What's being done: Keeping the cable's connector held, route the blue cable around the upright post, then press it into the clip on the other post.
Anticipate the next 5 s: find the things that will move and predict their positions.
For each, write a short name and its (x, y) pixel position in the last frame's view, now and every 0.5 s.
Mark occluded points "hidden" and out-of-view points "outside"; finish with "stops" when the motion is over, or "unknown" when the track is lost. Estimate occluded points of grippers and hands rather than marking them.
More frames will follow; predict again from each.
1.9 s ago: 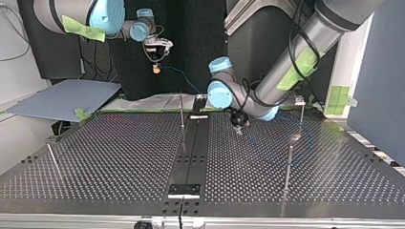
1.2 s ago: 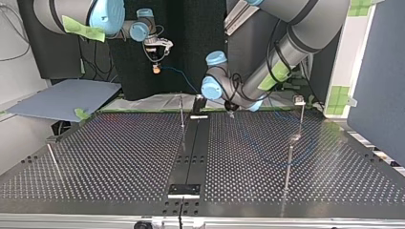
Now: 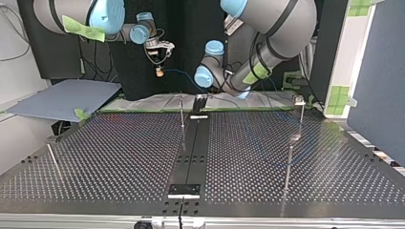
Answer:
robot's left gripper: (212, 93) (206, 91) (201, 83) (191, 83) (192, 84) (193, 85) (195, 85) (193, 86) (195, 87) (197, 89) (197, 90)
robot's right gripper: (160, 71) (164, 73) (163, 77) (164, 78) (163, 79) (163, 79) (164, 79) (165, 78) (166, 78) (163, 79) (157, 89)

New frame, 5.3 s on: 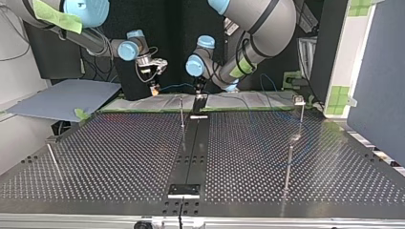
robot's left gripper: (197, 91) (193, 96) (189, 96) (188, 104) (188, 104) (189, 100) (190, 100) (189, 101) (188, 106) (190, 109) (192, 112)
robot's right gripper: (156, 90) (154, 96) (149, 97) (148, 99) (148, 101) (148, 101) (147, 103) (146, 106) (146, 108) (144, 108) (139, 110)

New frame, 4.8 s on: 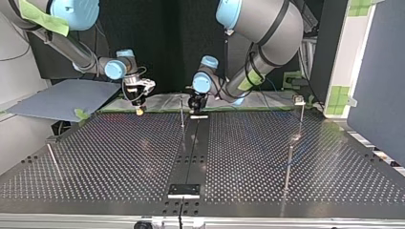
robot's left gripper: (191, 111) (192, 113) (195, 113) (190, 107) (192, 102) (189, 96) (185, 94) (186, 95) (188, 94) (189, 90) (199, 84)

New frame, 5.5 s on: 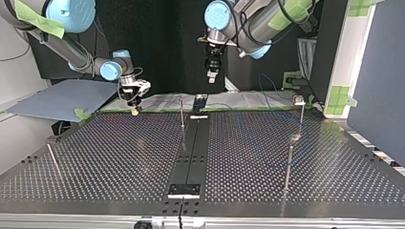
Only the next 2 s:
robot's left gripper: (210, 77) (218, 67) (221, 61) stops

